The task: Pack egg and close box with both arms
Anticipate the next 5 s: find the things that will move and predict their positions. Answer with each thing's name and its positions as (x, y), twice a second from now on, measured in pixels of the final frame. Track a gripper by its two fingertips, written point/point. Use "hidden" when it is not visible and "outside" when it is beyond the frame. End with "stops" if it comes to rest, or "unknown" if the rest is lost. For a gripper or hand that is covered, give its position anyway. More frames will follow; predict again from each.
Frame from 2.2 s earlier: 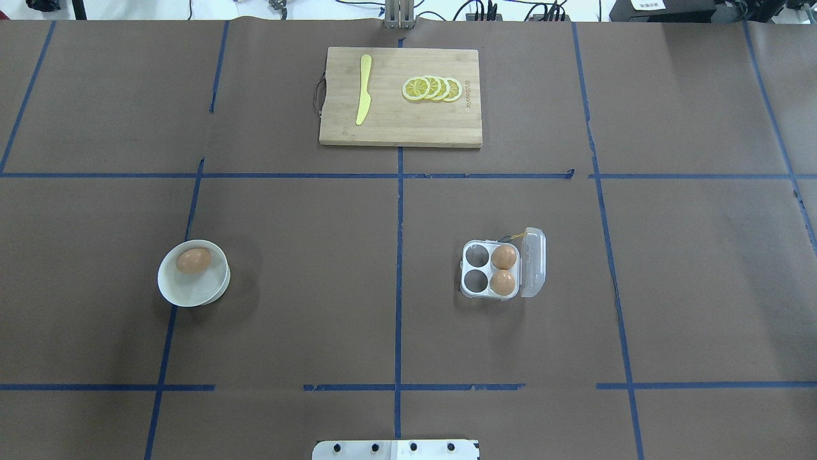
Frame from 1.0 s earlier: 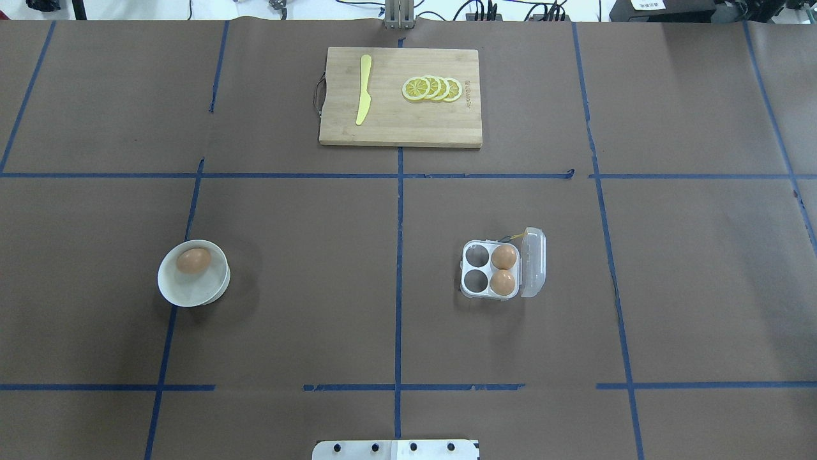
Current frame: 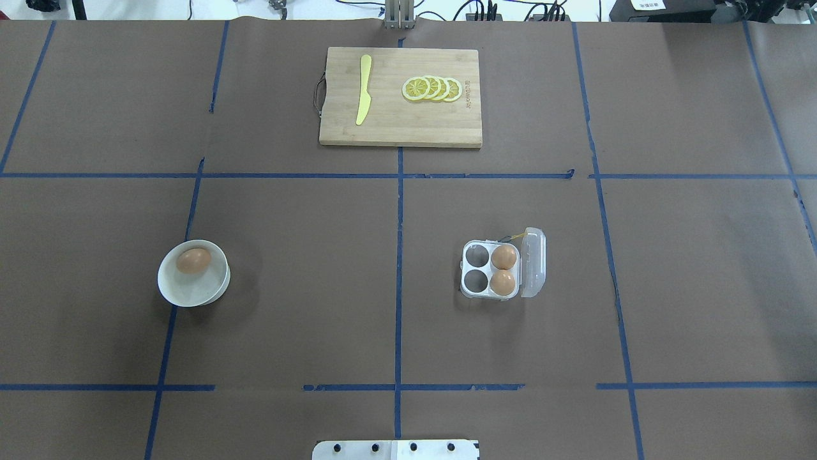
robot's left gripper: outside outside (63, 171)/(89, 204) (128, 192)/(154, 230) (171, 213)/(197, 252) (183, 231)/(209, 267) (186, 238)/(207, 270) (188, 248)/(205, 279) (189, 250)/(206, 281) (189, 251)/(207, 282) (192, 257)/(208, 287)

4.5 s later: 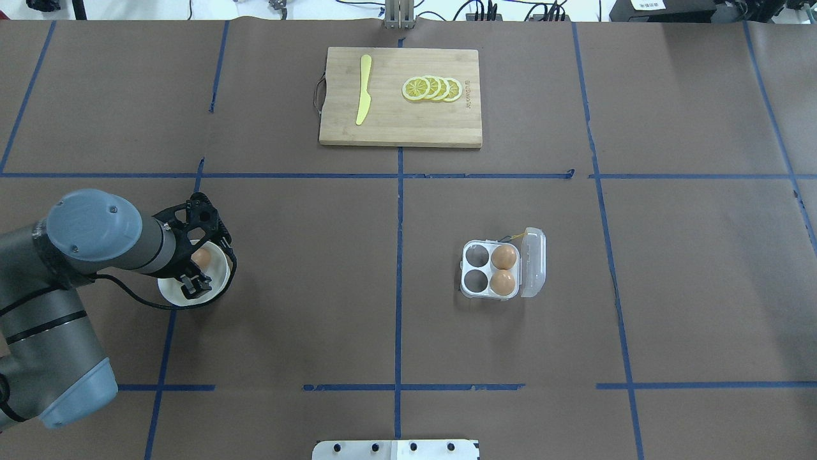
brown egg: (198, 259) (202, 264) (204, 267) (204, 266) (202, 270) (193, 261) (238, 242) (342, 263) (435, 282) (465, 282) (476, 281)
robot's left gripper: (189, 252)/(207, 282) (192, 257)/(208, 287) (193, 258)/(209, 286) (194, 260)/(209, 288) (195, 270)/(206, 290) (183, 259)/(195, 279) (220, 242)/(235, 260) (329, 263)/(348, 276) (428, 286)/(450, 294) (467, 283)/(491, 291) (470, 276)/(494, 283)

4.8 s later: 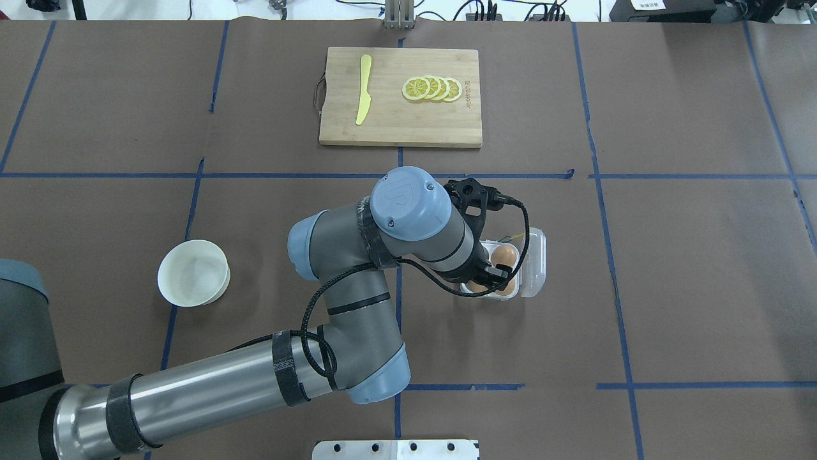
clear plastic egg box lid: (534, 262) (534, 262) (534, 262) (534, 262) (534, 262) (534, 262) (522, 264) (492, 270) stops
robot's left gripper: (470, 279)/(494, 286) (471, 274)/(495, 281) (470, 271)/(495, 278) (460, 266)/(504, 279) (438, 250)/(482, 263) (362, 199)/(403, 216) (279, 148)/(314, 172) (230, 116)/(263, 145) (134, 121)/(162, 154) (9, 114)/(40, 149) outside
robot's right gripper: outside outside outside outside outside (681, 221)/(721, 227) (503, 235)/(544, 250) (428, 240)/(474, 259) (462, 206)/(511, 232) (584, 175)/(632, 199) (737, 167)/(785, 176)

